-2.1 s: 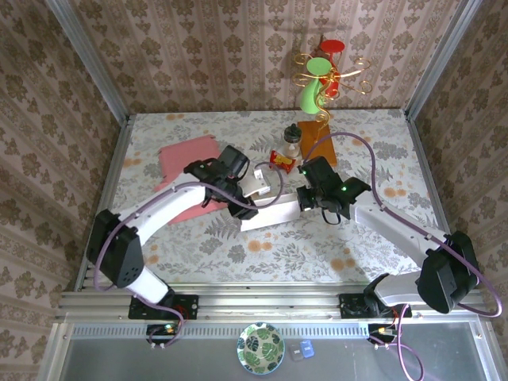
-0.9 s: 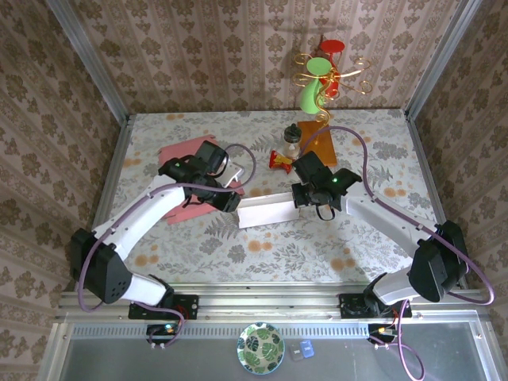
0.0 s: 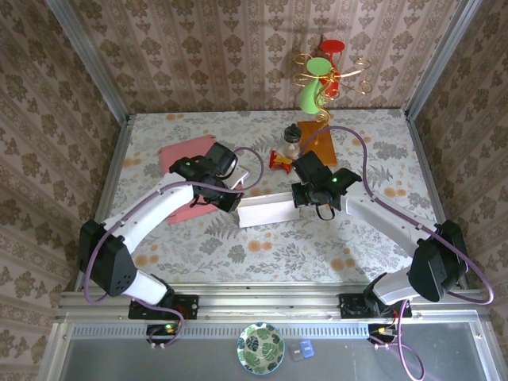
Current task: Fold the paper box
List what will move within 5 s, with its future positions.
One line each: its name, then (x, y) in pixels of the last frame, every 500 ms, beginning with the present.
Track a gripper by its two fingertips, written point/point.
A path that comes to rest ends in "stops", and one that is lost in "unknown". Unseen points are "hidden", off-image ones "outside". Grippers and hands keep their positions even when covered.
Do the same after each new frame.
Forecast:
robot's right gripper: (302, 194)/(303, 194) (302, 194)/(303, 194) (302, 194)/(303, 194) (302, 195)/(303, 194) (302, 195)/(303, 194) (302, 195)/(303, 194) (302, 195)/(303, 195) (302, 195)/(303, 195) (300, 195)/(315, 198) (298, 190)/(304, 205) (300, 194)/(302, 204)

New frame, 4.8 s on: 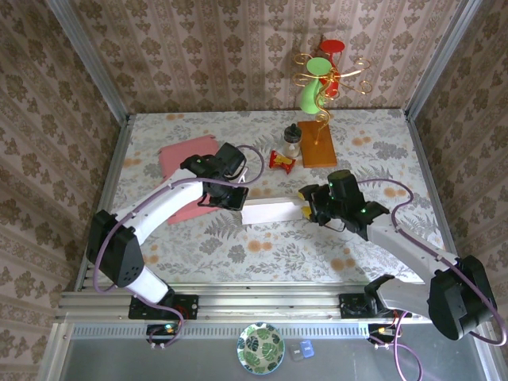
white paper box: (272, 210) (272, 211) (272, 209) (272, 209) (272, 209) (271, 209) (272, 208) (278, 208) (281, 209) (288, 212) (290, 212)
robot's left gripper: (239, 206)/(239, 207) (237, 205)/(243, 205) (233, 205)/(241, 200) (237, 204)/(242, 199) (237, 205)/(240, 202) (237, 205)/(239, 203) (239, 203)/(239, 202) (243, 203)/(244, 202) (257, 209)/(257, 209) (253, 217)/(258, 216) (255, 226)/(262, 222)
robot's right gripper: (300, 194)/(303, 207) (301, 196)/(303, 204) (301, 197)/(302, 203) (301, 197)/(302, 203) (300, 198)/(302, 204) (300, 198)/(301, 204) (300, 198)/(301, 204) (306, 189)/(309, 210) (304, 196)/(306, 211) (314, 213)/(317, 231) (312, 200)/(323, 212)

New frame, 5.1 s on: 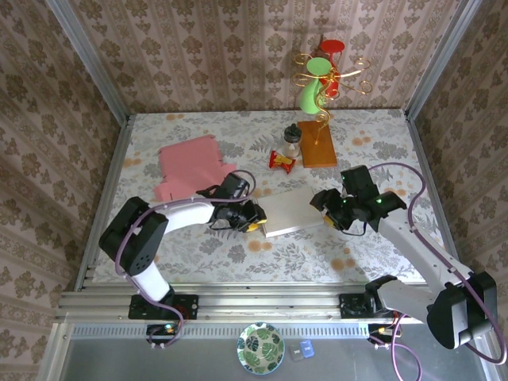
white paper box: (290, 212) (297, 203) (320, 194) (344, 190) stops
pink paper box: (198, 179) (198, 179) (198, 179) (198, 179) (198, 179) (198, 179) (198, 179) (210, 185) (230, 195) (234, 197) (235, 197)
robot's left gripper: (258, 225)/(265, 220) (273, 217)/(275, 216) (298, 205)/(299, 204) (317, 199)/(318, 198) (312, 200)/(319, 197) (250, 185)/(254, 182) (185, 197)/(188, 193) (201, 212)/(203, 211) (230, 223)/(234, 221) (214, 238)/(219, 231) (208, 240)/(212, 231)
robot's right gripper: (313, 205)/(325, 217) (323, 203)/(336, 212) (340, 206)/(355, 214) (348, 212)/(362, 220) (345, 209)/(362, 219) (313, 197)/(328, 205) (280, 192)/(291, 202) (271, 201)/(282, 211) (280, 209)/(290, 220) (271, 196)/(278, 204) (264, 195)/(270, 201)

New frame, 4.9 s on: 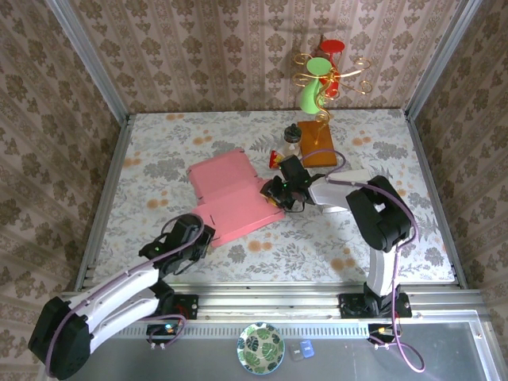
pink paper box: (234, 197) (237, 199) (238, 198) (238, 197) (238, 196) (239, 196) (239, 195) (240, 190) (240, 187) stops
robot's left gripper: (208, 241)/(212, 232) (210, 243)/(213, 232) (204, 247)/(206, 238) (207, 240)/(207, 232) (207, 238)/(207, 229) (207, 237)/(206, 228) (207, 228)/(207, 228) (208, 219)/(208, 219) (209, 216)/(209, 216) stops
robot's right gripper: (263, 193)/(270, 199) (268, 199)/(272, 206) (267, 201)/(271, 208) (268, 201)/(271, 208) (268, 201)/(271, 208) (268, 201)/(271, 208) (269, 201)/(273, 210) (261, 215)/(268, 231) (251, 214)/(255, 228) (249, 212)/(251, 217) (251, 211)/(251, 212)

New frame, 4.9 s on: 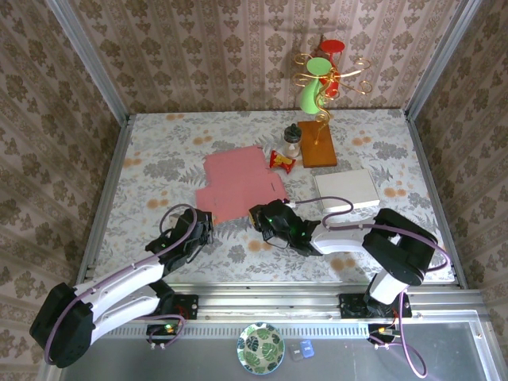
pink paper box: (240, 185) (241, 185) (242, 184) (241, 183) (245, 175) (253, 173) (264, 193) (270, 209) (268, 211) stops
robot's left gripper: (210, 215)/(210, 214) (212, 214)/(211, 213) (212, 214)/(212, 213) (213, 213)/(213, 212) (204, 210)/(205, 198) (173, 191)/(181, 181) (173, 173)/(183, 167) (189, 184)/(199, 179) (214, 184)/(224, 177) (227, 184)/(235, 175) (236, 185)/(241, 179)
robot's right gripper: (250, 211)/(251, 213) (252, 209)/(253, 212) (253, 206)/(254, 210) (253, 206)/(254, 207) (252, 187)/(252, 187) (255, 165)/(255, 165) (271, 172)/(271, 172) (274, 177)/(274, 177) (268, 173)/(268, 174) stops

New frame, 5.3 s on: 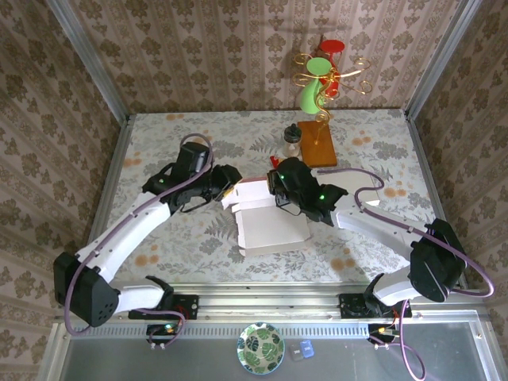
robot's left gripper: (232, 186)/(240, 178) (198, 196)/(204, 188) (194, 208)/(199, 203) (200, 210)/(205, 207) (207, 214)/(212, 212) (213, 218)/(219, 217) (220, 219)/(227, 220) (222, 219)/(230, 220) (223, 217)/(233, 219) (230, 219)/(237, 220) (232, 220)/(239, 222)
robot's right gripper: (270, 177)/(270, 177) (272, 178)/(272, 179) (259, 181)/(259, 181) (255, 186)/(255, 187) (255, 185)/(255, 185) (255, 185)/(255, 185) (255, 184)/(255, 185) (255, 184)/(255, 185) (255, 184)/(255, 185) (257, 187)/(257, 187) (259, 192)/(259, 192)

